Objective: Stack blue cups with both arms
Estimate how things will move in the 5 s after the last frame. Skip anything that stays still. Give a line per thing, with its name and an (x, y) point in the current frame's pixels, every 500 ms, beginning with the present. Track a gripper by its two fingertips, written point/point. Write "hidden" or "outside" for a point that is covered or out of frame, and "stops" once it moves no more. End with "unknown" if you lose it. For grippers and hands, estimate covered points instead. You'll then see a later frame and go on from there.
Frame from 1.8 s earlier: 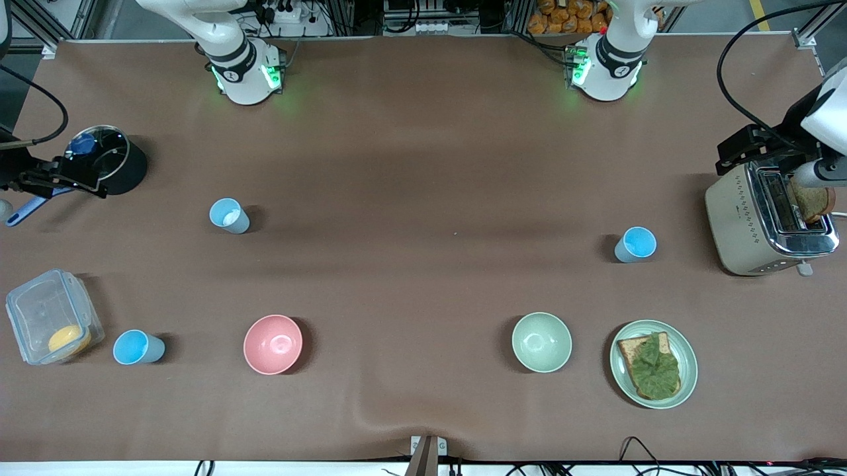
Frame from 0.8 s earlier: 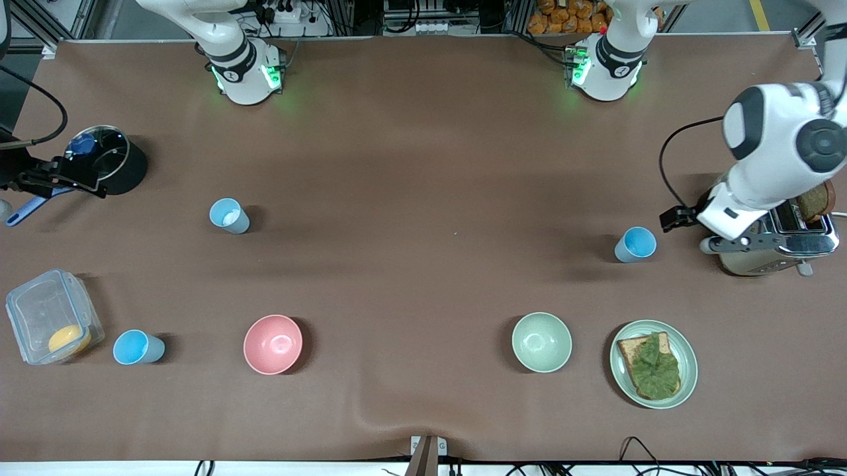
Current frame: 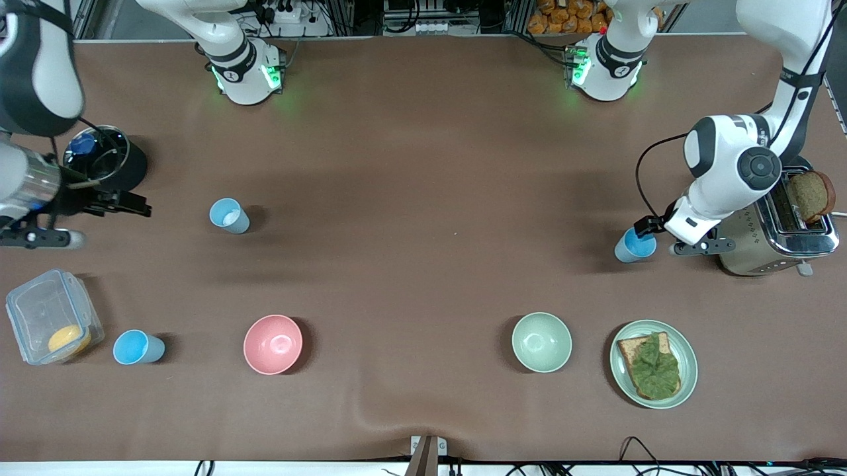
pale blue cup: (229, 216) (229, 216) (229, 216) (229, 216) (229, 216) (229, 216) (223, 216) (230, 220) (282, 218) (358, 211) (405, 218)
bright blue cup: (635, 245) (634, 245) (633, 255) (630, 257) (626, 256) (622, 255) (619, 254) (615, 254) (610, 254) stops
robot's left gripper: (640, 236)/(675, 233) (635, 243)/(648, 242) (645, 257)/(646, 257) (659, 262)/(660, 262) (649, 260)/(650, 260) (638, 258)/(639, 258) (632, 257)/(633, 257) (629, 256)/(630, 256) (625, 256)/(626, 256) stops
robot's right gripper: (105, 211)/(148, 212) (152, 217)/(189, 218) (173, 216)/(207, 217) (182, 217)/(216, 217) (187, 215)/(220, 216) (199, 215)/(217, 215) (208, 214)/(209, 214) (197, 221)/(199, 221) (262, 221)/(263, 221) (341, 206)/(342, 206) (400, 210)/(401, 210)

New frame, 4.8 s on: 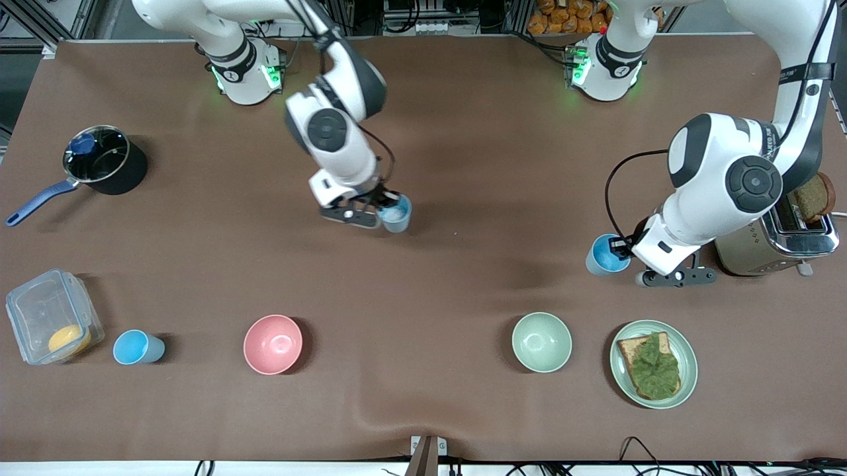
pale blue cup: (394, 213) (421, 225) (425, 229) stops
bright blue cup: (607, 255) (609, 255) (587, 248) (560, 239) (533, 230) (479, 218) (428, 209) (422, 219) (423, 226) stops
robot's left gripper: (621, 257)/(623, 257) (622, 257)/(624, 257) (613, 254)/(614, 254) (604, 250)/(605, 250) (547, 229)/(549, 229) (479, 207)/(480, 207) (436, 204)/(437, 204) (434, 214)/(435, 214) (428, 224)/(440, 220) (453, 256)/(491, 245) (559, 241)/(605, 226)
robot's right gripper: (381, 207)/(382, 207) (411, 218)/(412, 219) (411, 222)/(416, 223) (391, 214)/(419, 224) (322, 220)/(361, 228) (229, 219)/(271, 223) (129, 192)/(172, 192) (118, 185)/(162, 185) (109, 187)/(154, 189) (95, 188)/(140, 190) (76, 187)/(126, 188)

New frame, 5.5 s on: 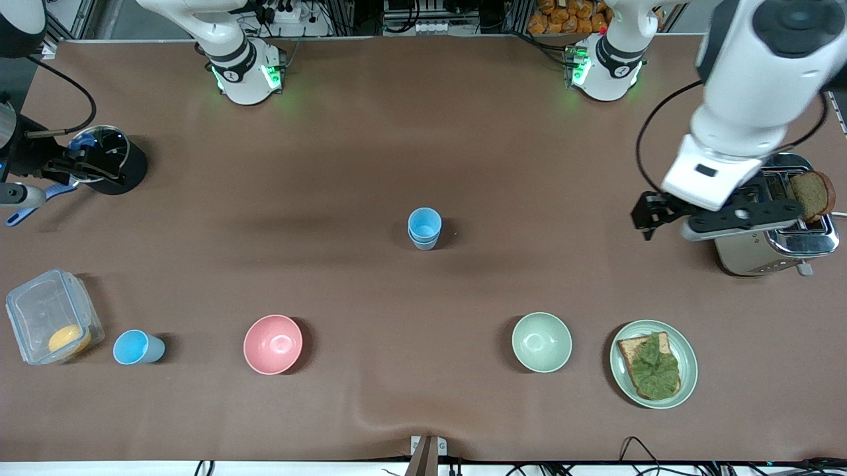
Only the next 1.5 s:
robot's left gripper: (649, 236)/(706, 228) (689, 227)/(747, 220) (712, 208)/(772, 205) (705, 203)/(763, 202)

